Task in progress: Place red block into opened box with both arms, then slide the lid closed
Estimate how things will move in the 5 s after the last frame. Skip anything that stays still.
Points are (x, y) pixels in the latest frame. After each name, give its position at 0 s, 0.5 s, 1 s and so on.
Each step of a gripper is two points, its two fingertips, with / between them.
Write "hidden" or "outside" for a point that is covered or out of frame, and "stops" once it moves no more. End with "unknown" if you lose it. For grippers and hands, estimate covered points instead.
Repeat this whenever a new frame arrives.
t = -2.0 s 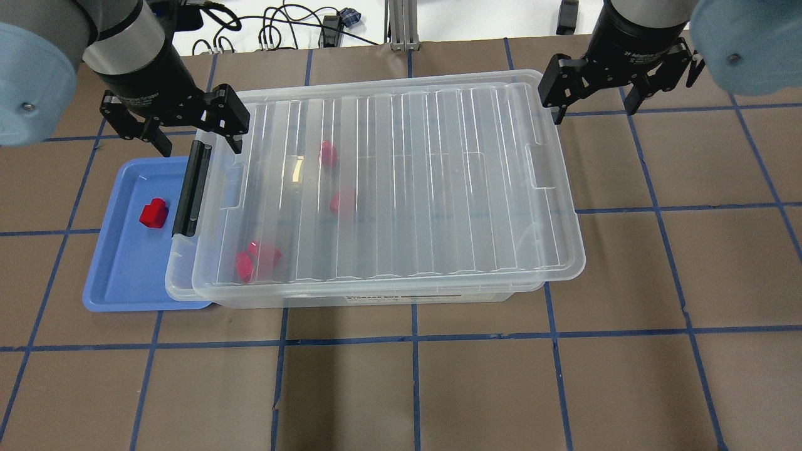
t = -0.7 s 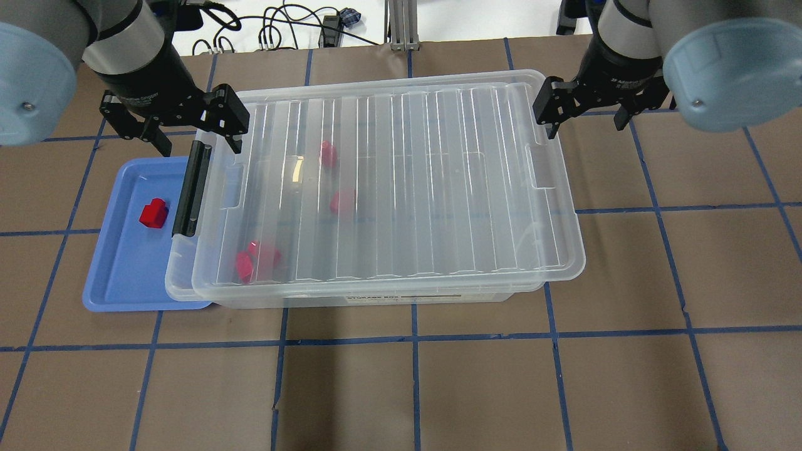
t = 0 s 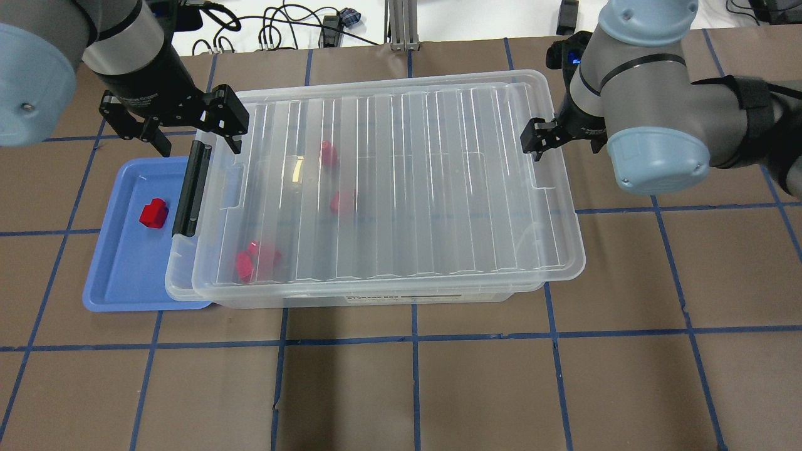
clear plastic lid: (385, 184) (393, 183) (425, 182) (465, 180) (479, 180) (492, 180) (503, 180) stops
red block: (154, 213) (154, 213) (154, 213) (154, 213) (154, 213) (154, 213) (154, 213) (154, 208) (153, 202) (171, 167) (192, 141)
robot's left gripper: (172, 151)/(236, 148) (171, 151)/(235, 148) (166, 150)/(230, 149) (119, 155)/(176, 160) (94, 168)/(141, 175) (114, 191)/(152, 197) (128, 202)/(163, 208) (134, 213)/(163, 217) (146, 205)/(161, 206) (138, 156)/(155, 157) (195, 140)/(214, 140)
robot's right gripper: (540, 153)/(594, 146) (556, 157)/(610, 148) (589, 155)/(645, 145) (632, 155)/(692, 147) (668, 156)/(731, 149) (659, 141)/(722, 137) (620, 90)/(685, 92) (582, 93)/(650, 96) (577, 97)/(645, 100) stops

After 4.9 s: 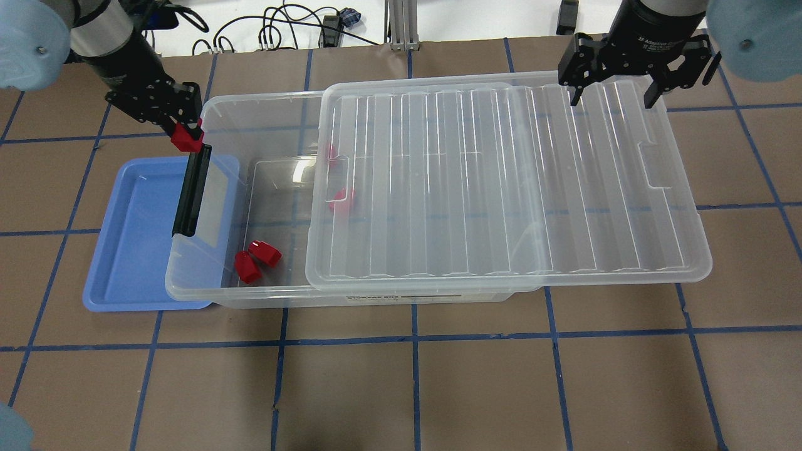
clear plastic lid: (503, 180) (503, 180) (503, 180) (503, 180) (503, 180) (503, 180) (503, 180) (498, 180) (445, 180) (387, 184) (387, 184)
red block: (187, 137) (217, 162) (247, 187) (266, 204) (272, 206) (277, 208) (280, 206) stops
robot's left gripper: (180, 137)/(198, 137) (233, 166)/(252, 166) (253, 192)/(270, 192) (261, 205)/(277, 205) (264, 206)/(280, 205) (242, 179)/(284, 179) (213, 143)/(265, 142) (176, 117)/(238, 117) (168, 125)/(232, 127) stops
robot's right gripper: (577, 99)/(644, 102) (576, 100)/(644, 103) (576, 100)/(644, 103) (576, 100)/(644, 103) (596, 98)/(664, 100) (692, 108)/(760, 107) (717, 152)/(780, 147) (695, 175)/(755, 172) (637, 170)/(694, 169) (568, 168)/(623, 168) (565, 133)/(624, 132)

